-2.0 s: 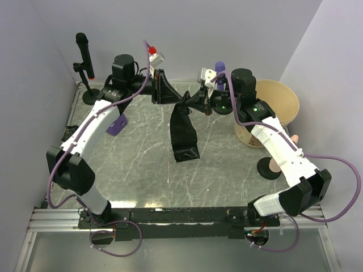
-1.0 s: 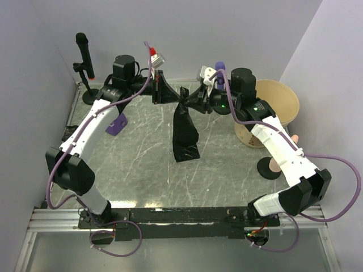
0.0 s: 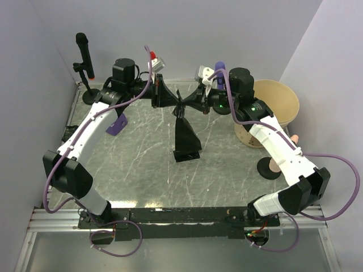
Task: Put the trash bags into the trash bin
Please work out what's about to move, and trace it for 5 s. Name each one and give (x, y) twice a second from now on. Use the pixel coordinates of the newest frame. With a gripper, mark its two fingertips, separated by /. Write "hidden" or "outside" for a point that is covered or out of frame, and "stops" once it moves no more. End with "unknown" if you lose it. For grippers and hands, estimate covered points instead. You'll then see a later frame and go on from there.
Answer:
unrolled black trash bag: (186, 134) (186, 129) (188, 131) (188, 132) (186, 131) (185, 130) (185, 130) (181, 128) (180, 127) (180, 125) (177, 116)
robot's left gripper: (180, 103)/(180, 103) (169, 97)/(169, 97) (172, 94)/(176, 100) (179, 96)/(183, 100) (180, 99)/(180, 99) (179, 95)/(179, 95) (178, 96)/(178, 96) (175, 94)/(175, 94) (172, 93)/(172, 93) (167, 93)/(167, 93) (161, 94)/(161, 94)
robot's right gripper: (181, 102)/(181, 102) (191, 99)/(191, 99) (191, 99)/(191, 99) (189, 99)/(189, 99) (186, 99)/(194, 89) (174, 98)/(184, 90) (172, 93)/(181, 87) (174, 91)/(180, 87) (172, 94)/(179, 89) (178, 95)/(178, 95) (190, 87)/(190, 87)

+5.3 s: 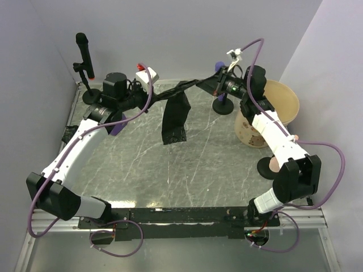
unrolled black trash bag: (175, 112) (175, 112) (167, 118) (166, 126) (169, 130) (168, 131) (168, 132) (167, 132) (179, 129) (193, 125) (195, 121)
robot's left gripper: (158, 97)/(158, 97) (159, 98)/(159, 98) (159, 102)/(159, 102) (169, 106)/(169, 106) (170, 110)/(170, 110) (171, 107)/(171, 107) (172, 108)/(172, 108) (174, 105)/(174, 105) (170, 65)/(179, 76) (199, 96)/(201, 100) (202, 102)/(209, 104)
robot's right gripper: (197, 83)/(197, 83) (200, 84)/(200, 84) (210, 97)/(215, 96) (187, 110)/(193, 95) (179, 112)/(184, 99) (178, 111)/(181, 101) (176, 115)/(179, 105) (172, 115)/(173, 110) (190, 104)/(190, 104) (203, 95)/(203, 95) (207, 93)/(207, 93)

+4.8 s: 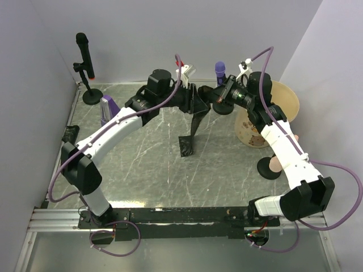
unrolled black trash bag: (194, 123) (198, 117) (199, 115) (204, 118) (210, 120) (216, 115) (216, 115) (214, 109) (210, 99) (214, 104) (211, 103)
robot's left gripper: (203, 105)/(208, 108) (203, 97)/(211, 99) (200, 98)/(200, 98) (189, 95)/(189, 95) (175, 97)/(179, 98) (196, 99)/(200, 100) (206, 95)/(209, 95) (200, 94)/(200, 94) (186, 87)/(190, 91) (199, 82)/(204, 93) (202, 94)/(202, 94)
robot's right gripper: (206, 94)/(206, 94) (208, 92)/(208, 92) (215, 91)/(215, 91) (219, 93)/(219, 93) (226, 88)/(226, 88) (224, 84)/(224, 84) (223, 85)/(223, 85) (225, 73)/(225, 73) (219, 71)/(219, 71) (208, 81)/(208, 81) (208, 84)/(210, 83)

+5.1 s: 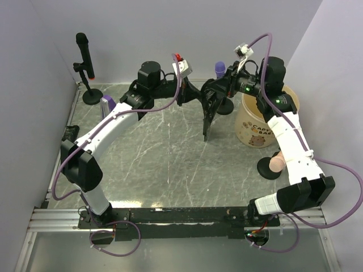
unrolled black trash bag: (210, 103) (204, 105) (201, 102) (198, 98) (197, 95) (196, 93) (196, 92) (189, 94) (186, 101) (189, 99) (189, 91)
robot's left gripper: (202, 94)/(202, 94) (198, 85)/(198, 85) (193, 80)/(193, 80) (192, 76)/(192, 76) (191, 76)/(191, 76) (194, 80)/(194, 80) (157, 75)/(167, 77) (176, 95)/(182, 98) (180, 84)/(185, 88) (185, 83)/(185, 83) (171, 79)/(171, 79)
robot's right gripper: (208, 85)/(211, 83) (214, 96)/(225, 90) (206, 111)/(216, 105) (201, 98)/(207, 95) (195, 97)/(205, 92) (201, 88)/(203, 87) (205, 85)/(205, 85) (196, 86)/(196, 86) (195, 90)/(195, 90) (195, 90)/(195, 90) (210, 85)/(210, 85)

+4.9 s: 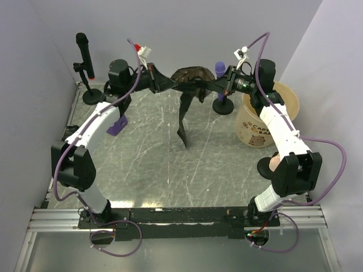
unrolled black trash bag: (191, 92) (184, 86) (193, 98) (202, 112) (203, 115) (204, 109) (202, 105) (195, 109) (185, 118) (173, 118) (175, 114)
robot's left gripper: (177, 83)/(177, 83) (171, 67)/(171, 67) (160, 78)/(166, 82) (176, 100)/(183, 115) (198, 101)/(200, 106) (197, 111)/(197, 111) (180, 117)/(180, 117) (167, 124)/(167, 124) (163, 108)/(163, 108) (170, 92)/(170, 92) (168, 78)/(168, 78)
robot's right gripper: (207, 86)/(207, 86) (215, 86)/(215, 86) (219, 86)/(219, 86) (212, 85)/(212, 85) (211, 84)/(211, 84) (219, 80)/(219, 80) (228, 77)/(228, 77) (228, 83)/(228, 83) (217, 92)/(223, 86) (207, 122)/(213, 111) (195, 130)/(198, 117)

